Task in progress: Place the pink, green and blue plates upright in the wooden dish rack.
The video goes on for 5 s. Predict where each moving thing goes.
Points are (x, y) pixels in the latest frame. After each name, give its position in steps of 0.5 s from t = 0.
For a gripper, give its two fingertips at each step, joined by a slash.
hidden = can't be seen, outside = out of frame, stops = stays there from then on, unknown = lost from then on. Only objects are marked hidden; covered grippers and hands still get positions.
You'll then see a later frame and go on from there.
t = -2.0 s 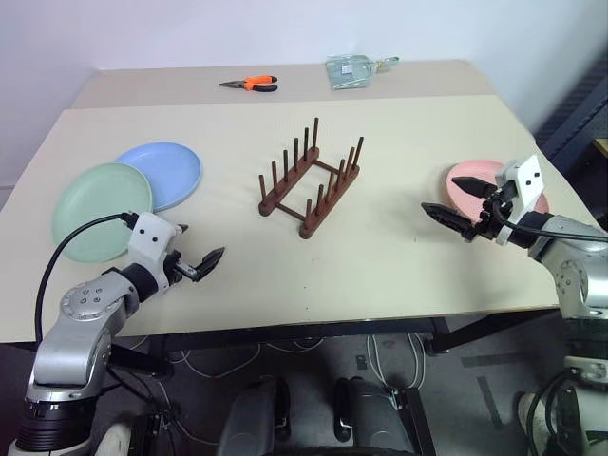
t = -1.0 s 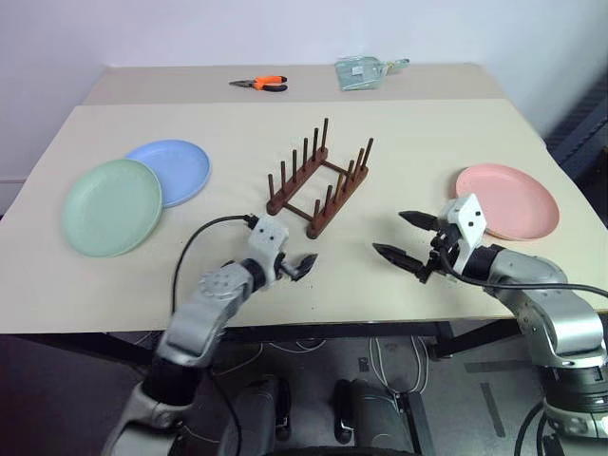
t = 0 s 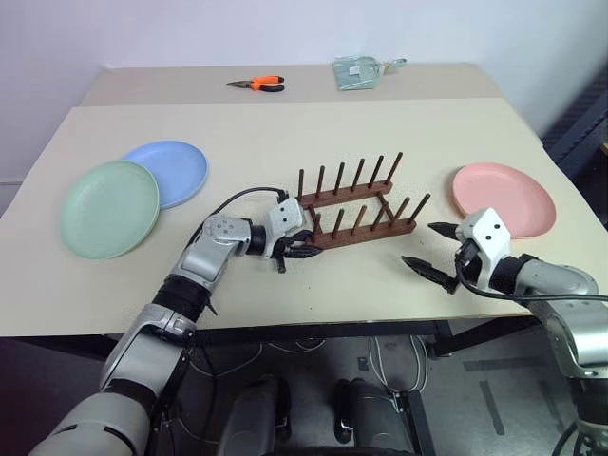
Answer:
wooden dish rack: (356, 207) (357, 209) (348, 191) (346, 186) (348, 186) stops
pink plate: (506, 201) (506, 201) (497, 198) (495, 197) (490, 137) (481, 38) (436, 98) (417, 140) (416, 146) stops
green plate: (112, 208) (112, 208) (106, 212) (105, 213) (107, 211) (111, 208) (111, 208) (112, 207) (112, 206) (123, 200) (189, 170)
left gripper: (314, 234)/(323, 250) (318, 270)/(322, 285) (307, 230)/(312, 237) (309, 227)/(317, 236) (309, 227)/(317, 237) (299, 224)/(308, 234) (295, 221)/(304, 230) (252, 225)/(259, 229) (154, 237)/(157, 230) (110, 236)/(112, 229) (157, 192)/(159, 186)
right gripper: (427, 224)/(401, 256) (409, 245)/(402, 253) (402, 222)/(398, 225) (446, 203)/(437, 214) (463, 147)/(456, 154) (471, 35)/(471, 40) (436, 77)/(437, 81) (394, 111)/(393, 127) (328, 156)/(322, 200) (289, 185)/(280, 242) (290, 182)/(285, 219)

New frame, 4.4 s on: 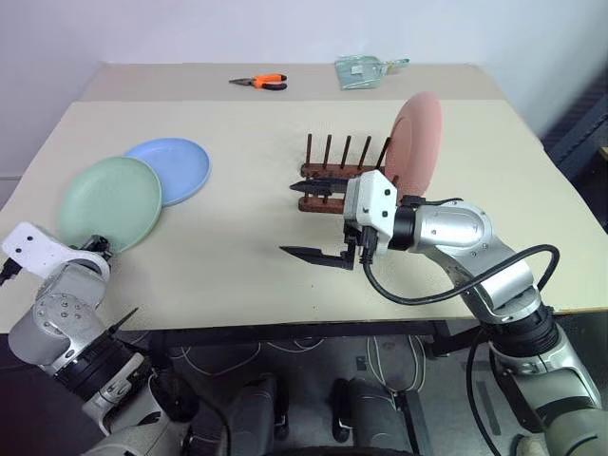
pink plate: (415, 150) (415, 150) (415, 150) (415, 150) (409, 150) stops
green plate: (110, 206) (176, 176) (241, 145) (299, 122) (369, 52) (367, 104) (363, 103) (359, 142) stops
blue plate: (163, 174) (161, 173) (159, 172) (158, 172) (158, 172) (151, 174) (151, 174) (150, 174) (155, 169) (189, 141) (243, 116)
left gripper: (101, 244)/(103, 237) (148, 201)/(149, 195) (195, 158)/(196, 152) (219, 118)/(236, 105) (216, 187)/(238, 199) (259, 225)/(279, 238) (259, 226)/(279, 240) (234, 214)/(254, 222) (126, 182)/(139, 162) (150, 159)/(157, 148) (191, 136)/(194, 131)
right gripper: (289, 186)/(279, 247) (289, 182)/(284, 224) (290, 179)/(289, 201) (294, 174)/(296, 181) (356, 52)/(359, 56) (360, 88)/(363, 92) (358, 80)/(360, 84) (355, 83)/(347, 99) (368, 29)/(322, 93) (325, 105)/(299, 164) (295, 150)/(286, 203)

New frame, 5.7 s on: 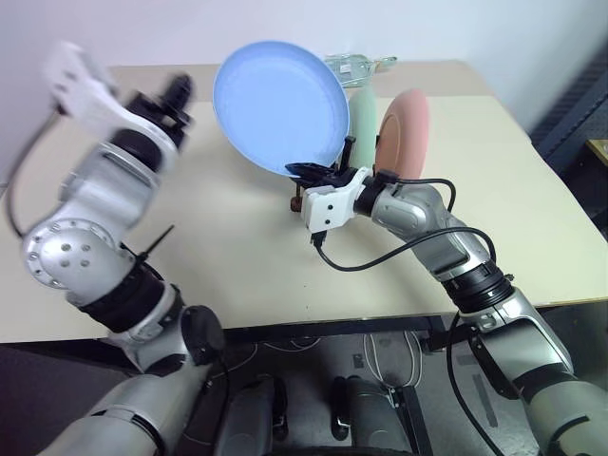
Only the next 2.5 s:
blue plate: (281, 108) (304, 17) (312, 79) (316, 118) (316, 136) (316, 146)
left gripper: (143, 95)/(185, 75) (131, 174)/(160, 173) (170, 188)/(202, 190) (193, 196)/(226, 201) (220, 214)/(246, 225) (230, 233)/(251, 248)
right gripper: (285, 166)/(289, 175) (283, 25)/(288, 27) (300, 64)/(303, 67) (316, 88)/(314, 97) (365, 77)/(339, 115) (445, 117)/(409, 163)

